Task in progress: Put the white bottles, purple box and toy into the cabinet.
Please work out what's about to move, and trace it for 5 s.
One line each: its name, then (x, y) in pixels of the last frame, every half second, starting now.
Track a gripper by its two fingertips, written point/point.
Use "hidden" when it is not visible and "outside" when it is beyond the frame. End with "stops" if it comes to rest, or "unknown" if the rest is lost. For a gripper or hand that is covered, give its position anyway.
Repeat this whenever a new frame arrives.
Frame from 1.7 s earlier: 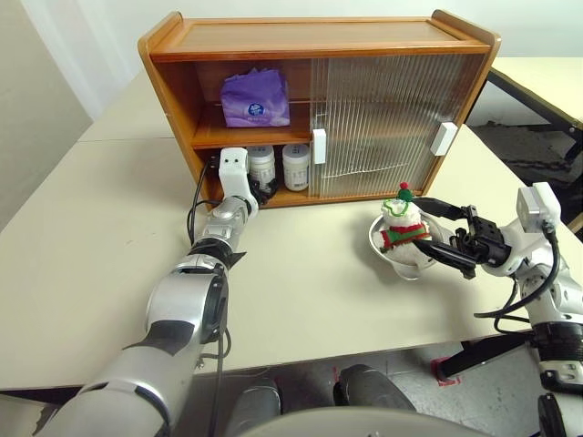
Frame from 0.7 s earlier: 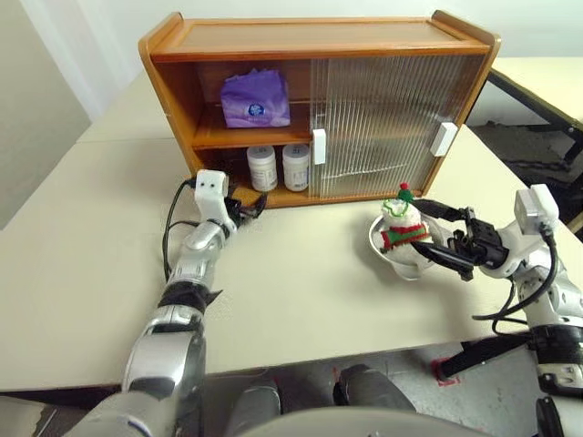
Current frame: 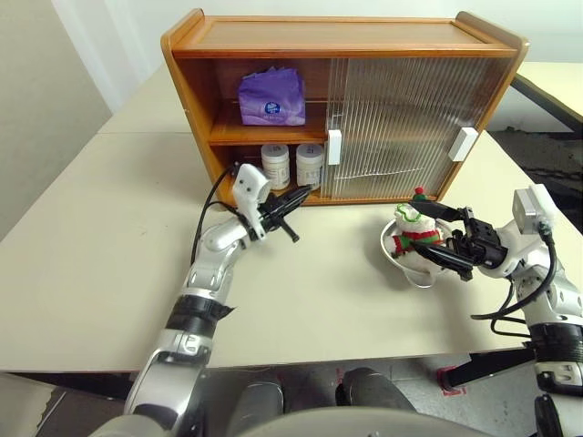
ribbed glass sliding door: (390, 130) (387, 130) (381, 130) (371, 129) (377, 129) (387, 130) (388, 131) (387, 131) (383, 131) stops
ribbed glass sliding door: (405, 130) (403, 130) (397, 130) (390, 129) (396, 129) (407, 131) (409, 132) (408, 132) (405, 132) (399, 131) (404, 132)
white plush toy with green hat: (418, 236) (416, 234) (411, 233) (405, 230) (410, 232) (419, 236) stops
steel bowl with ear handles: (419, 249) (417, 248) (413, 246) (407, 242) (412, 244) (421, 249) stops
left gripper: (307, 186)/(312, 187) (339, 161)/(343, 163) (340, 151)/(344, 154) (320, 152)/(325, 154) (285, 142)/(290, 145) (326, 146)/(330, 148) (350, 152)/(354, 155) (352, 151)/(357, 154) (343, 149)/(348, 152) (330, 150)/(334, 153) (335, 151)/(339, 154)

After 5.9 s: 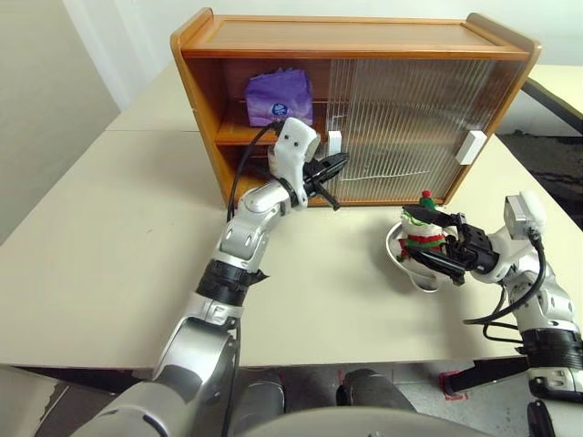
ribbed glass sliding door: (390, 132) (386, 131) (379, 130) (375, 130) (384, 131) (390, 132) (386, 132) (373, 130) (344, 130) (320, 130) (290, 130)
ribbed glass sliding door: (413, 133) (409, 132) (402, 131) (397, 130) (407, 131) (414, 133) (410, 133) (402, 131) (393, 130) stops
white plush toy with green hat: (424, 239) (421, 238) (416, 235) (412, 234) (420, 237) (425, 239) (422, 238) (416, 235) (408, 232) stops
steel bowl with ear handles: (425, 252) (423, 251) (418, 248) (414, 246) (421, 249) (427, 252) (423, 251) (417, 248) (410, 244) stops
left gripper: (344, 153)/(349, 156) (353, 148)/(357, 152) (340, 149)/(343, 152) (325, 155)/(330, 158) (330, 157)/(335, 160) (340, 154)/(344, 157) (343, 152)/(347, 156) (336, 152)/(341, 156) (308, 151)/(312, 154) (285, 150)/(289, 153) (257, 149)/(260, 152)

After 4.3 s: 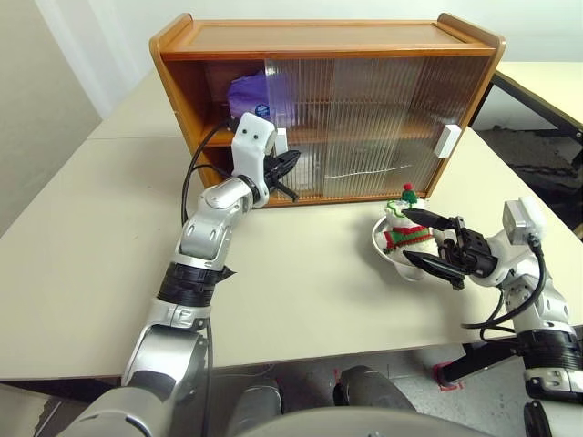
ribbed glass sliding door: (333, 130) (301, 130) (277, 130) (273, 130) (277, 130) (275, 130) (273, 131) stops
ribbed glass sliding door: (392, 129) (392, 129) (400, 130) (410, 132) (415, 133) (413, 133) (411, 132) (409, 131) (390, 131) (358, 131) (326, 131)
white plush toy with green hat: (407, 231) (408, 231) (414, 234) (422, 238) (425, 239) (424, 239) stops
steel bowl with ear handles: (409, 243) (410, 243) (415, 247) (423, 250) stops
left gripper: (297, 150)/(301, 153) (267, 149)/(271, 152) (242, 149)/(246, 152) (251, 152)/(266, 166) (276, 175)/(296, 205) (284, 188)/(303, 225) (284, 184)/(303, 222) (285, 180)/(303, 218) (281, 180)/(301, 217) (277, 182)/(297, 218) (273, 184)/(293, 219)
right gripper: (401, 211)/(403, 252) (401, 211)/(403, 251) (400, 209)/(403, 249) (400, 204)/(404, 244) (435, 180)/(434, 198) (468, 159)/(464, 162) (474, 150)/(470, 153) (480, 140)/(476, 144) (460, 138)/(456, 141) (428, 136)/(424, 139) (395, 134)/(392, 137)

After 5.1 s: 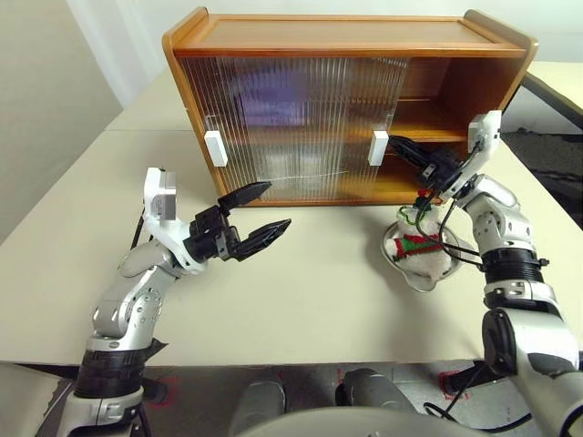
ribbed glass sliding door: (322, 131) (299, 131) (306, 130) (308, 131) (304, 129) (302, 130) stops
white plush toy with green hat: (420, 239) (421, 239) (427, 242) (428, 243) (427, 241) (424, 241) (422, 240) (424, 243) (427, 206) (426, 155) (424, 113)
right gripper: (391, 136)/(387, 138) (367, 137)/(363, 140) (392, 142)/(386, 148) (432, 172)/(412, 187) (459, 217)/(428, 230) (455, 234)/(424, 247) (439, 232)/(406, 242) (418, 241)/(411, 245) (424, 207)/(418, 210) (424, 157)/(419, 161) (424, 113)/(418, 117)

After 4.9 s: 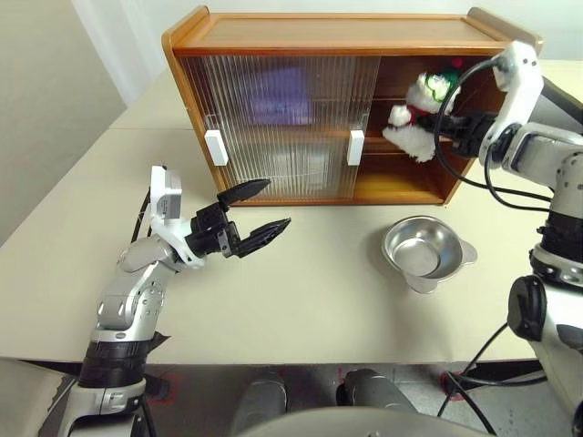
white plush toy with green hat: (423, 116) (430, 100) (423, 94) (417, 92) (420, 94) (420, 95) (420, 99) stops
steel bowl with ear handles: (424, 251) (422, 250) (423, 250) (424, 252) (426, 251) (426, 251) (424, 250) (425, 250) (422, 247) (405, 226) (393, 204)
right gripper: (422, 117)/(416, 120) (434, 100)/(426, 106) (443, 96)/(415, 107) (460, 100)/(419, 112) (488, 174)/(452, 186) (483, 235)/(460, 232) (485, 253)/(462, 237) (468, 264)/(453, 245) (461, 251)/(455, 244) (443, 220)/(440, 216) (432, 201)/(429, 195)

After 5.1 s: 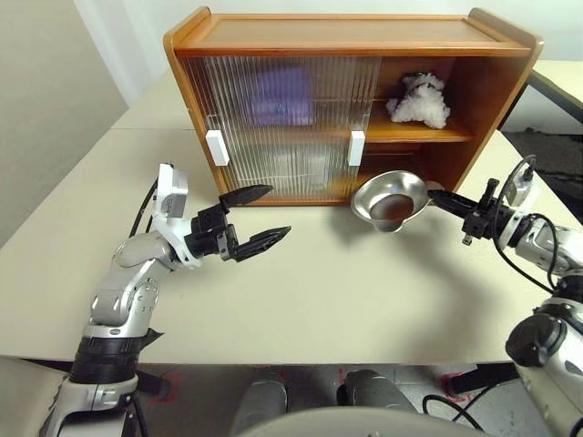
steel bowl with ear handles: (391, 199) (379, 192) (384, 182) (383, 173) (390, 168) (389, 168) (388, 168) (389, 168) (385, 168) (388, 169) (390, 169)
right gripper: (430, 198)/(427, 192) (415, 185)/(413, 180) (420, 176)/(418, 171) (416, 167)/(414, 163) (422, 167)/(420, 162) (419, 175)/(417, 169) (418, 188)/(415, 163) (418, 192)/(413, 165) (372, 217)/(367, 208) (353, 183)/(341, 184) (329, 165)/(324, 162)

